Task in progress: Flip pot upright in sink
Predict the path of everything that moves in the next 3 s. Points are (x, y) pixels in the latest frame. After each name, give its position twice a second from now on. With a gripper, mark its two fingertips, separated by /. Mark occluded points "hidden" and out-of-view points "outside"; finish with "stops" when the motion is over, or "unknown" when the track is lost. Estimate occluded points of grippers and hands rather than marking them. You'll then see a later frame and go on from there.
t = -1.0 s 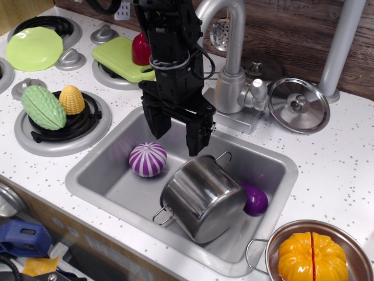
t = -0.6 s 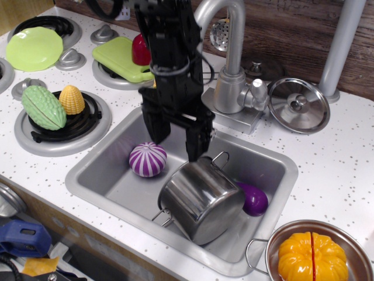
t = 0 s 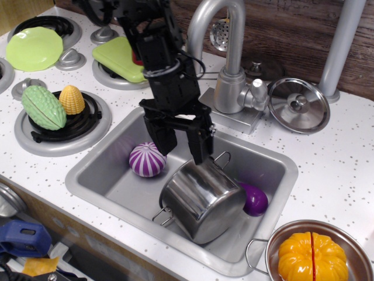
stainless steel pot: (202, 199) (203, 199) (203, 199) (203, 206) (207, 203) (186, 194) (167, 186)
black robot gripper: (167, 154)/(200, 164) (169, 166)/(197, 167) (179, 179)/(206, 176) (198, 194)/(224, 190) (216, 198)/(225, 199) (212, 196)/(218, 199) (199, 191)/(205, 194)

